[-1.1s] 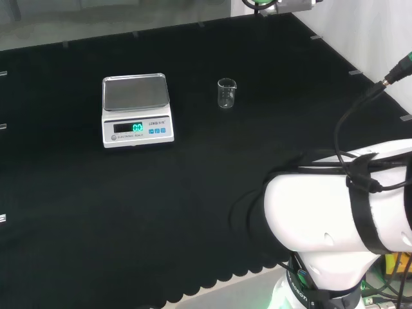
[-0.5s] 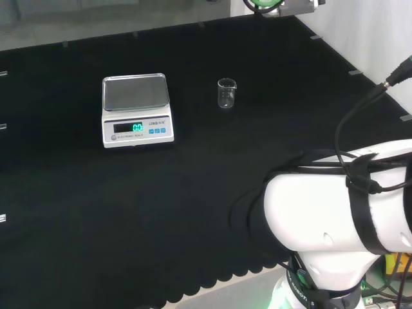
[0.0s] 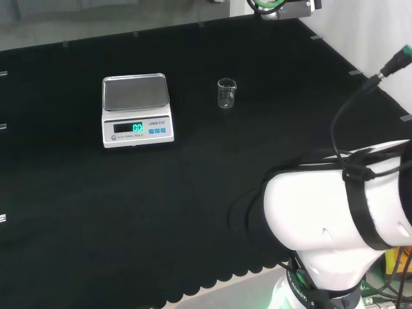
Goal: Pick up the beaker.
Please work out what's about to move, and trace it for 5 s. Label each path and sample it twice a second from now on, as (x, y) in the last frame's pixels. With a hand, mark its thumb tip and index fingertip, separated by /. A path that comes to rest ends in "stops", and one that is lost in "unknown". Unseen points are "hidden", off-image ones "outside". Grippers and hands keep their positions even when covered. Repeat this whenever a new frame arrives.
five-fingered robot hand: outside (216, 4)/(230, 0) (223, 15)/(237, 1) (225, 28)/(240, 6) (224, 39)/(239, 13) (223, 49)/(237, 22) (221, 59)/(235, 30) (212, 68)/(227, 41) (209, 77)/(222, 52) (207, 86)/(221, 61) (208, 89)/(221, 66)

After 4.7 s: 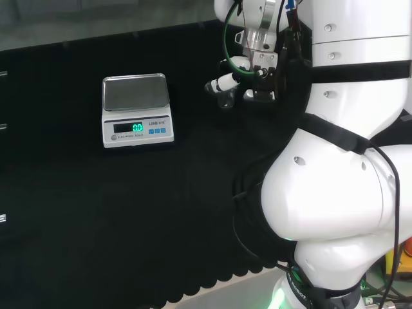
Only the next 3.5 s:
small glass beaker: (227, 93) (227, 93) (227, 93) (227, 93) (227, 93) (221, 72) (213, 46) (206, 20)
five-fingered robot hand: (207, 89)/(221, 65) (208, 90)/(221, 67) (212, 92)/(224, 70) (218, 98)/(221, 81) (217, 99)/(220, 84) (209, 75)/(215, 62) (201, 46)/(209, 34) (192, 17)/(203, 6)

